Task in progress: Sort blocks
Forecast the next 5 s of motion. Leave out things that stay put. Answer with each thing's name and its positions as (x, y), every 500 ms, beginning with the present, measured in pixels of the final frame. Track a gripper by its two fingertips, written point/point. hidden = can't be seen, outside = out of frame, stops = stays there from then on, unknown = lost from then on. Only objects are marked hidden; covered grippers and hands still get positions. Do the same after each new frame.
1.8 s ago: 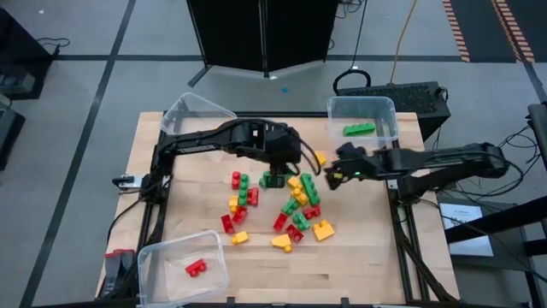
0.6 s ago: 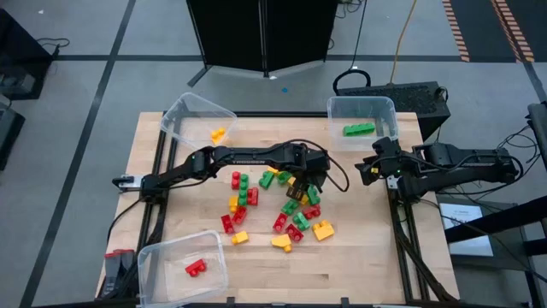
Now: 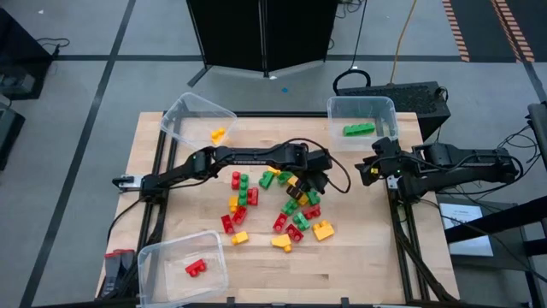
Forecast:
long green block: (310, 189) (317, 187) (318, 185) (320, 182) (319, 182) (319, 184) (319, 179) (327, 158) (324, 159) stops
small yellow block: hidden (317, 157) hidden hidden hidden hidden hidden (315, 164) (302, 173) (299, 175) (298, 175)
robot's left gripper: (318, 178)/(313, 186) (316, 181)/(311, 188) (318, 174)/(314, 181) (321, 169)/(318, 177) (318, 170)/(314, 178) (312, 177)/(311, 178) (311, 176)/(311, 176) (321, 140)/(321, 140) (323, 117)/(323, 117) (316, 142)/(316, 142) (314, 156)/(314, 156)

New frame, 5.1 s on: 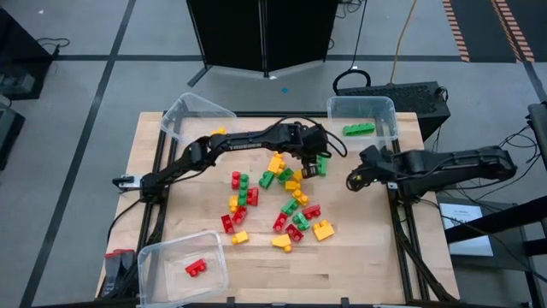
long green block: (321, 161) (317, 159) (312, 158) (307, 157) (306, 155) (306, 155) (306, 155) (306, 155) hidden (306, 155) (306, 155)
small yellow block: (300, 198) (300, 198) (300, 198) (300, 198) (300, 198) (300, 198) (301, 198) (304, 200) (307, 184) hidden hidden
robot's left gripper: (315, 156)/(315, 156) (295, 164)/(295, 164) (284, 154)/(284, 154) (272, 152)/(272, 152) (286, 146)/(286, 146) (307, 181)/(303, 189) (308, 188)/(301, 200) (305, 195)/(304, 197) (307, 176)/(307, 179) (240, 95)/(242, 97) (196, 99)/(199, 100)
robot's right gripper: (353, 171)/(359, 167) (341, 172)/(341, 172) (329, 165)/(329, 165) (296, 168)/(296, 168) (326, 149)/(326, 149) (361, 149)/(361, 149) stops

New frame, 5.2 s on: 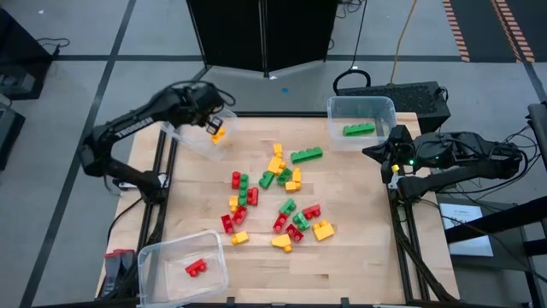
red block: (239, 215) (239, 215) (239, 215) (239, 215) hidden hidden hidden (241, 217) hidden hidden (202, 261)
robot's left gripper: (199, 114)/(201, 115) (204, 121)/(212, 127) (227, 128)/(235, 137) (237, 163)/(246, 175) (230, 198)/(243, 207) (231, 214)/(244, 222) (235, 213)/(247, 221) (240, 212)/(243, 214) (250, 209)/(251, 210) (240, 219)/(241, 221) (202, 257)/(202, 258)

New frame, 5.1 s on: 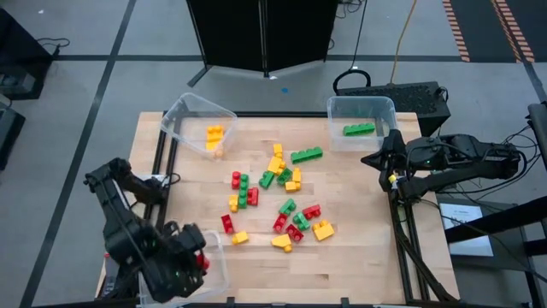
red block: (202, 261) (204, 269) (206, 277) (208, 283) stops
red block: (227, 223) (227, 223) (227, 223) (227, 223) (227, 223) (227, 223) (227, 223) (227, 223) (231, 221) (237, 217) hidden
robot's left gripper: (196, 261)/(197, 262) (178, 261)/(180, 264) (182, 256)/(188, 265) (224, 186)/(230, 193) (230, 193)/(239, 197) (222, 214)/(231, 216) (220, 223)/(229, 225) (221, 225)/(230, 227) (224, 226)/(232, 227) (231, 221)/(233, 222) (240, 211)/(243, 211)

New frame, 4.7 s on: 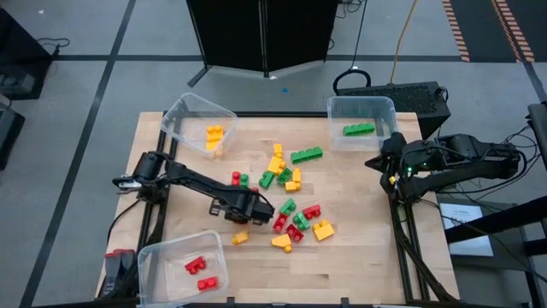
red block: (239, 216) hidden (215, 243) (200, 259) (215, 257) stops
robot's left gripper: (235, 217)/(237, 217) (241, 207)/(243, 208) (207, 245)/(209, 246) (191, 263)/(194, 268) (196, 255)/(200, 265) (238, 212)/(240, 222) (245, 232)/(245, 242) (243, 230)/(245, 240) (239, 228)/(242, 237) (240, 228)/(243, 237) (234, 231)/(236, 238)

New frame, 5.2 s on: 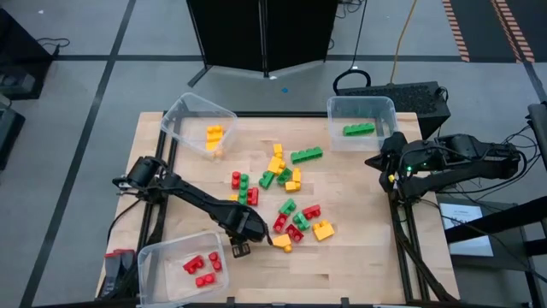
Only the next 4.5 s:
small yellow block: (235, 235) hidden hidden (211, 127) (213, 129) (212, 133) hidden hidden hidden hidden
robot's left gripper: (238, 232)/(239, 236) (243, 231)/(243, 233) (254, 201)/(255, 203) (216, 117)/(218, 118) (204, 114)/(206, 115) (203, 117)/(215, 127) (239, 154)/(244, 167) (236, 167)/(241, 179) (231, 168)/(237, 179) (229, 165)/(236, 175)

